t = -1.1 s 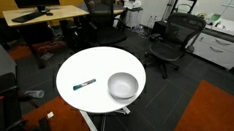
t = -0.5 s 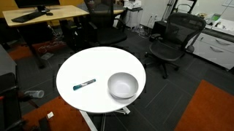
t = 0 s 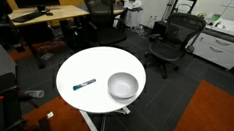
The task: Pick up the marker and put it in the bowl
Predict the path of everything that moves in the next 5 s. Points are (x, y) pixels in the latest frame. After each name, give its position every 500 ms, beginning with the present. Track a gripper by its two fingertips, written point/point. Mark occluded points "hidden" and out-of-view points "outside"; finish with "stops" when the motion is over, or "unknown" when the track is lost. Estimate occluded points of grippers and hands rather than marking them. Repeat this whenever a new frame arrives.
teal marker: (84, 84) (84, 84) (84, 84) (84, 84) (84, 84) (84, 84) (84, 85) (85, 85) (87, 82) (99, 70) (110, 60)
gripper: (23, 50)/(18, 39) (50, 67)/(45, 55) (65, 77)/(61, 66) (80, 81)/(75, 70) (89, 86)/(84, 75) (90, 90)/(85, 79) (88, 90)/(84, 81) (87, 88)/(85, 84) (88, 84)/(87, 82) (98, 70)/(97, 68) (112, 61)/(111, 59)

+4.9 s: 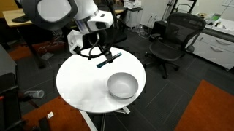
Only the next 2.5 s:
teal marker: (109, 60) (116, 59) (121, 68) (122, 76) (122, 82) (121, 87)
gripper: (111, 62)/(110, 60) (118, 61)/(117, 59) (123, 70)/(122, 68) (123, 79)/(122, 77) (124, 84)/(122, 80) (126, 85)/(123, 74)

